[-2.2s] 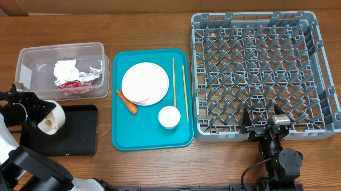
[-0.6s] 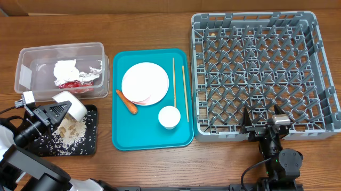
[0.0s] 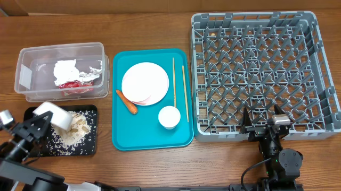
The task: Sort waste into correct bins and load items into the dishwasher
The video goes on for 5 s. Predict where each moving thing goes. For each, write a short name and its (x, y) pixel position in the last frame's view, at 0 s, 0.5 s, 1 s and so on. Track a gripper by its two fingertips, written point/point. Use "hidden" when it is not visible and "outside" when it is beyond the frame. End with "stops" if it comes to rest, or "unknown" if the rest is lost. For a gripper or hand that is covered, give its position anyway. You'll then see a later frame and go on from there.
white bowl: (53, 116) (44, 115) (43, 114) (48, 112) (51, 109) (56, 106) (55, 107) (54, 108) (53, 108) (58, 95) (94, 88)
robot's left gripper: (52, 112)/(52, 112) (44, 114)/(44, 114) (45, 112)/(45, 112) (47, 110)/(47, 110) (50, 109)/(50, 109) (59, 104)/(59, 104) (55, 106)/(55, 106) (54, 107)/(54, 107) (54, 107)/(54, 107) (46, 84)/(46, 84) (109, 81)/(109, 81)

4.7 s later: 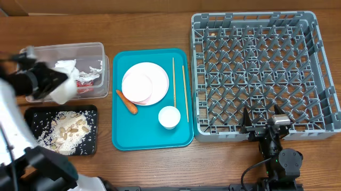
white bowl: (62, 87) (109, 95) (131, 117) (133, 125) (128, 123) (129, 125) stops
robot's left gripper: (67, 77)/(67, 77) (126, 90)/(126, 90) (150, 117)/(150, 117) (149, 125)/(149, 125) (144, 122)/(144, 122) (143, 123)/(144, 123) (145, 124)/(145, 124) (143, 122)/(146, 122) (143, 113)/(143, 113) (129, 99)/(135, 98) (121, 106)/(125, 105)

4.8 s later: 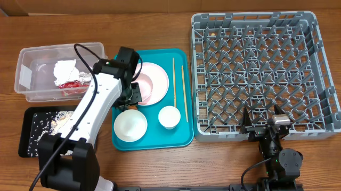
small pink bowl: (137, 87) (137, 87) (137, 87) (137, 87) (138, 87) (139, 86) (140, 85) (141, 84) stops
robot's left gripper: (124, 105)/(130, 104) (116, 105)/(123, 102) (119, 109)/(124, 106) (119, 108)/(124, 105) (121, 111)/(127, 107) (123, 113)/(131, 109) (125, 110)/(133, 106) (126, 107)/(135, 102) (127, 108)/(135, 103) (128, 110)/(133, 107) (125, 111)/(132, 107)

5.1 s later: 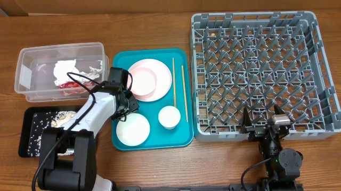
orange carrot: hidden hidden (118, 95) (112, 85) (76, 92) (55, 110) (59, 121) (63, 115) stops
robot's left gripper: (124, 112)/(132, 108) (125, 111)/(130, 108) (119, 99)/(125, 97) (112, 88)/(118, 86) (75, 96)/(81, 91) (56, 114)/(60, 109) (62, 127)/(65, 121) (59, 129)/(67, 112) (78, 117)/(88, 101) (109, 115)/(125, 106) (116, 126)/(138, 122)

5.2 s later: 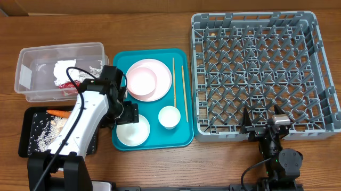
white bowl: (133, 129) (135, 129) (138, 127) (141, 115) (147, 95) (149, 90) (150, 88) (154, 87) (161, 86) (166, 85) (167, 86)
robot's left gripper: (114, 124)/(136, 121) (116, 139)/(133, 135) (125, 136)/(125, 136) (122, 110)/(122, 110) (134, 96)/(134, 96) (136, 97)/(136, 97) (136, 95)/(136, 95) (138, 91)/(139, 91) (149, 88)/(149, 88) (154, 90)/(154, 90) (155, 90)/(155, 90)
robot's right gripper: (245, 109)/(274, 105) (245, 109)/(274, 105) (245, 109)/(274, 105) (245, 109)/(274, 105) (245, 109)/(274, 105) (243, 109)/(272, 105) (242, 106)/(268, 100) (235, 69)/(258, 62) (199, 79)/(216, 73) (177, 87)/(200, 76) (179, 81)/(189, 76)

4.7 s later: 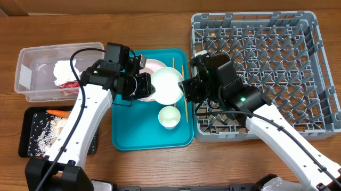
white bowl: (166, 85) (168, 86) (169, 84) (170, 84) (170, 83) (181, 59) (211, 40) (246, 25) (254, 26) (251, 27) (249, 28)
robot's left gripper: (154, 90)/(154, 90) (154, 90)/(155, 90) (155, 87)/(155, 87) (154, 89)/(155, 89) (149, 89)/(165, 85) (142, 69)/(164, 63) (132, 70)/(155, 63) stops
robot's right gripper: (180, 85)/(196, 78) (181, 80)/(188, 77) (182, 82)/(188, 79) (184, 77)/(185, 76) (184, 76)/(184, 76) (198, 55)/(198, 55) (254, 23)/(256, 23) (274, 15)/(275, 15) (260, 24)/(260, 24) (255, 22)/(255, 22) (251, 22)/(251, 22)

